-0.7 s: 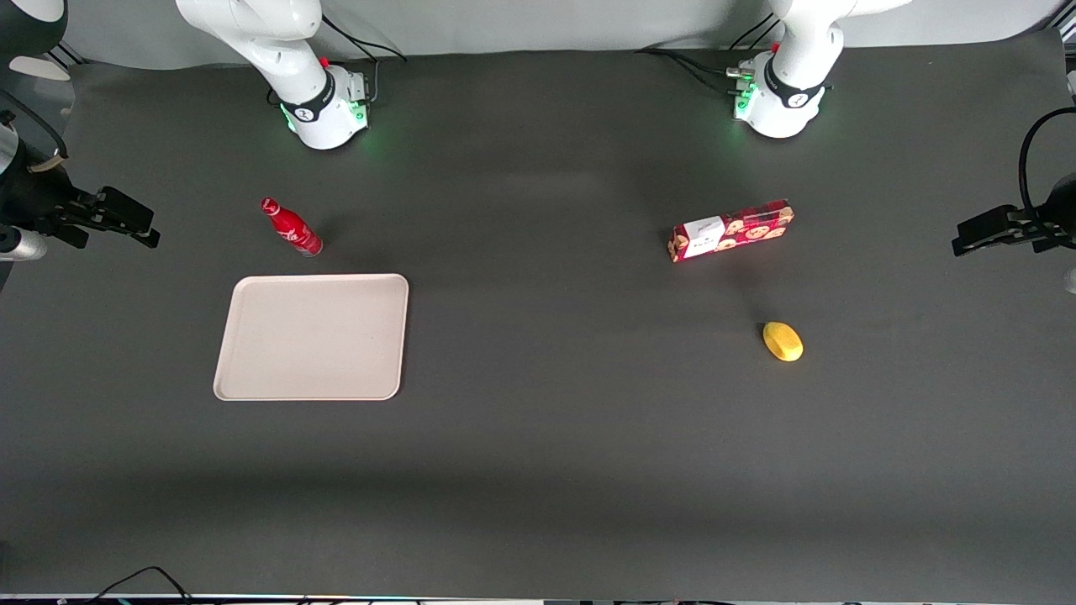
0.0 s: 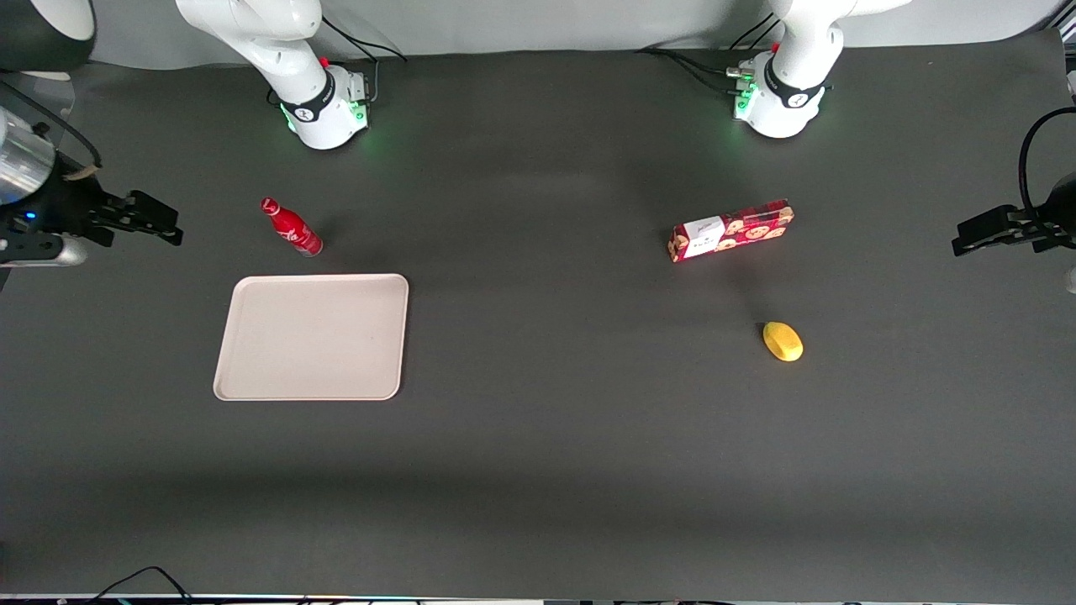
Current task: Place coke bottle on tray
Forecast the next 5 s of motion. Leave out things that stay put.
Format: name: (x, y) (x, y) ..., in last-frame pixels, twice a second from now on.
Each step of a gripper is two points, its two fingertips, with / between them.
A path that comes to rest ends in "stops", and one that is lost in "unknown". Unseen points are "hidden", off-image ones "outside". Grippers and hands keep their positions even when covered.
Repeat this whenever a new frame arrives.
red coke bottle: (294, 229) (294, 229) (294, 229) (294, 229) (294, 229) (294, 229) (295, 229) (286, 223) (254, 216) (238, 242) (236, 281)
gripper: (115, 241)/(178, 239) (187, 220)/(241, 219) (234, 209)/(280, 209) (245, 208)/(290, 209) (249, 211)/(291, 211) (262, 214)/(295, 215) (274, 216)/(289, 216) (266, 205)/(281, 205) (221, 192)/(240, 191) (171, 239)/(192, 235) (160, 308)/(180, 304)

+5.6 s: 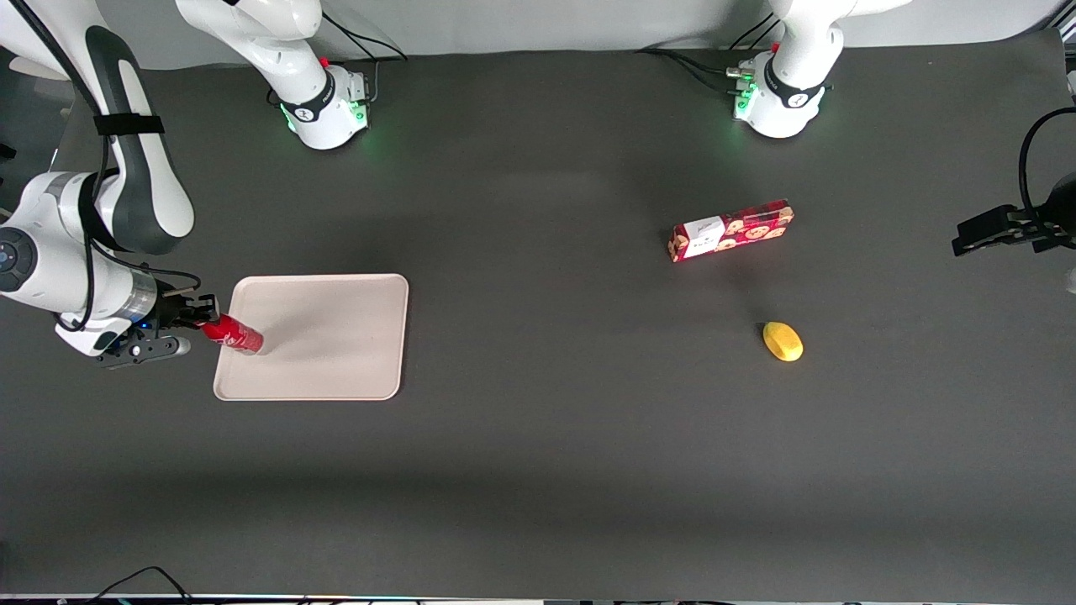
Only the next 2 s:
gripper: (200, 325)/(217, 322) (201, 325)/(217, 322) (194, 328)/(224, 323) (131, 328)/(183, 321) (120, 263)/(182, 261)

